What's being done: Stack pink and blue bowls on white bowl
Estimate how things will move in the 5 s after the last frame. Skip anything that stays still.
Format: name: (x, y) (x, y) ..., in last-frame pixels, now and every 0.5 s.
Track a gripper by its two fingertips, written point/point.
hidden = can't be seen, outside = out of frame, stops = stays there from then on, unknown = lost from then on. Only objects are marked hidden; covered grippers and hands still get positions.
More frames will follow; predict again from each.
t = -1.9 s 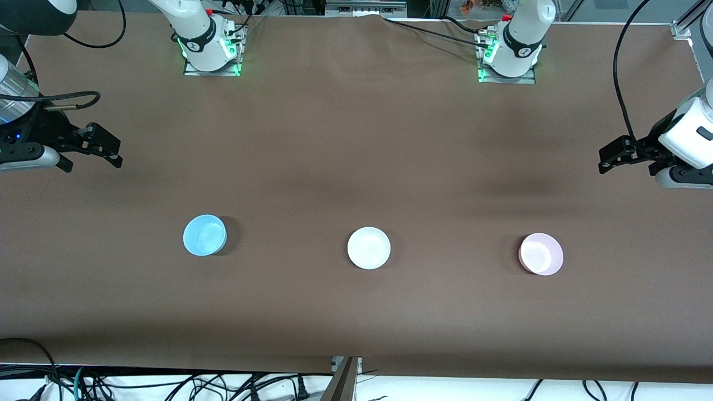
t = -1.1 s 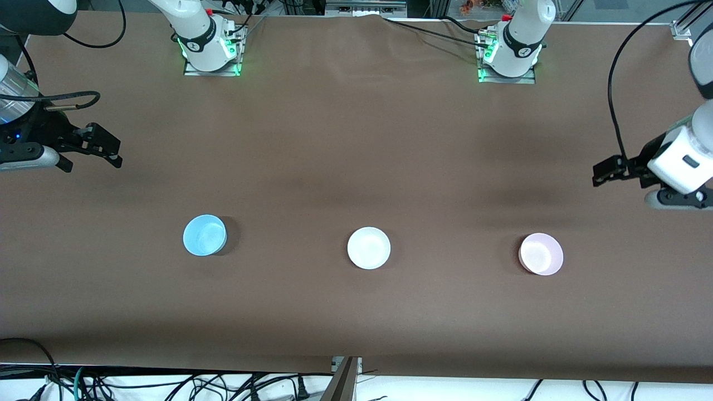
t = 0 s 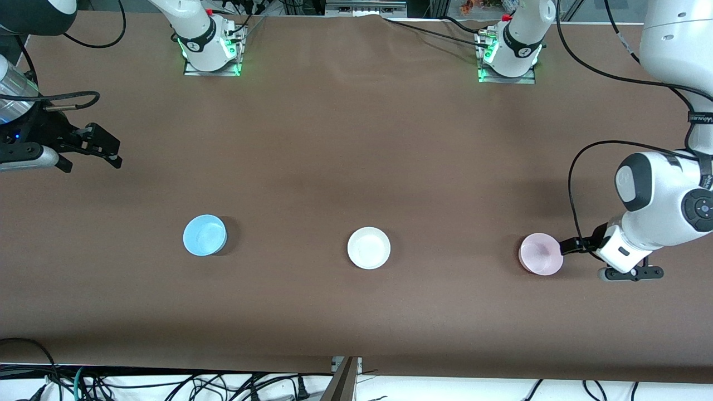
robot's left gripper: (563, 252)/(596, 250) (552, 248)/(581, 247) (550, 247)/(577, 245) (548, 248)/(572, 246) (548, 248)/(571, 247) (549, 248)/(568, 247) (552, 249)/(567, 248) (554, 247)/(565, 247) (554, 246)/(563, 246) (555, 246)/(561, 245) (556, 246)/(557, 246)
robot's right gripper: (72, 169)/(117, 165) (72, 170)/(117, 166) (71, 170)/(116, 167) (71, 170)/(117, 166) (70, 171)/(116, 168) (73, 173)/(117, 169) (91, 188)/(131, 186) (105, 195)/(143, 191) (129, 218)/(164, 213) (169, 230)/(198, 227) (171, 232)/(197, 230)

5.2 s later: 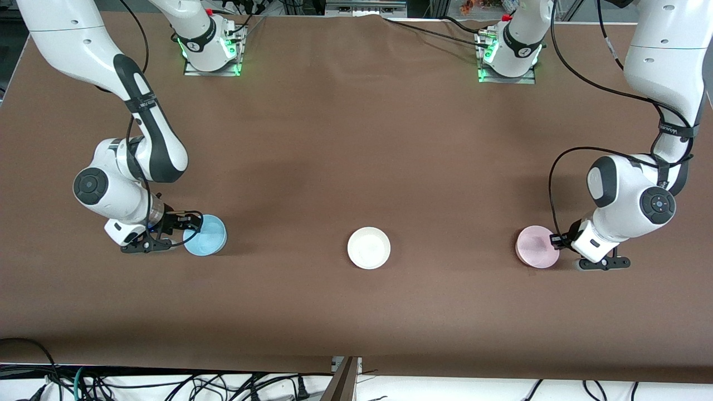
pink bowl: (537, 246) (536, 250) (513, 257) (467, 255) (425, 247) (396, 238) (380, 235) (371, 235) (369, 237) stops
blue bowl: (205, 235) (205, 235) (205, 234) (201, 236) (186, 232) (163, 218) (157, 210) stops
robot's left gripper: (556, 247)/(557, 247) (556, 249)/(557, 249) (535, 255)/(536, 255) (484, 249)/(484, 248) (438, 236)/(439, 235) (412, 226)/(413, 226) (383, 220)/(383, 219) (384, 221)/(384, 221) (382, 224)/(383, 223) stops
robot's right gripper: (172, 232)/(198, 230) (179, 235)/(197, 234) (186, 236)/(190, 236) (186, 238)/(186, 238) (166, 238)/(167, 238) (140, 219)/(141, 219) (131, 212)/(132, 212) stops

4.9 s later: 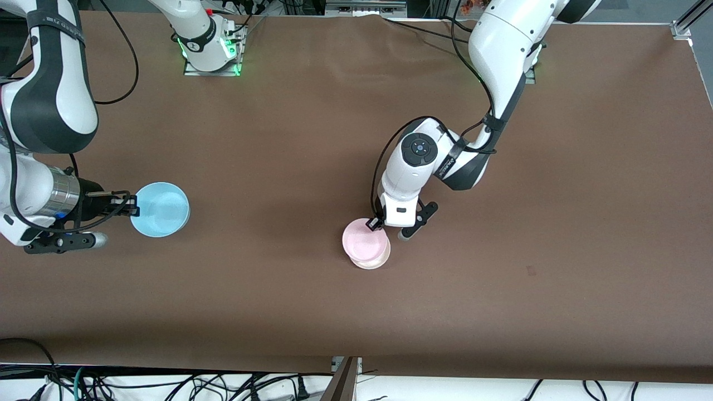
blue bowl: (160, 209) (160, 209) (160, 209) (160, 209) (160, 209) (160, 209) (161, 210) (193, 223) (304, 241) (361, 241) (370, 242)
robot's left gripper: (377, 227)/(378, 226) (379, 229)/(380, 228) (381, 232)/(382, 231) (382, 234)/(383, 233) (382, 234)/(383, 233) (382, 236)/(385, 233) (384, 247)/(387, 243) (411, 253)/(413, 249) (465, 252)/(469, 248) (563, 240)/(568, 236) (601, 221)/(609, 217)
robot's right gripper: (136, 212)/(137, 212) (136, 212)/(137, 212) (136, 213)/(137, 212) (136, 213)/(137, 212) (136, 213)/(137, 212) (136, 213)/(137, 212) (136, 213)/(137, 212) (168, 224)/(169, 224) (281, 241)/(282, 241) (344, 236)/(345, 236) (354, 236)/(355, 236)

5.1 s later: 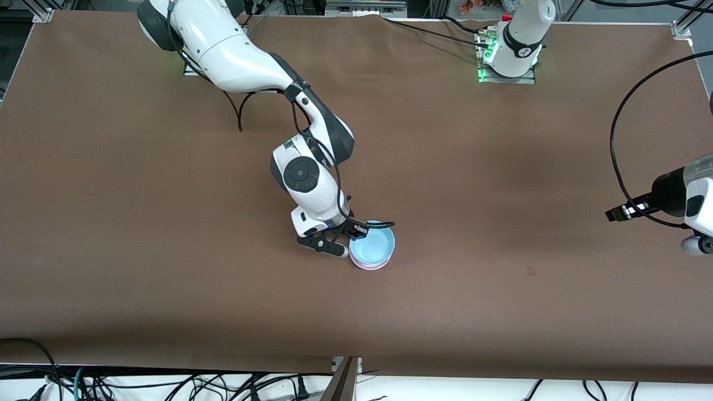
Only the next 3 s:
robot's left gripper: (607, 216)/(616, 213) (609, 200)/(619, 198) (594, 167)/(605, 166) (586, 144)/(602, 144) (583, 148)/(610, 149) (581, 145)/(617, 146) (579, 145)/(620, 147)
robot's right gripper: (354, 237)/(354, 237) (353, 239)/(353, 239) (348, 241)/(358, 244) (326, 239)/(355, 249) (225, 238)/(259, 247) (124, 164)/(163, 171) (102, 146)/(142, 147)

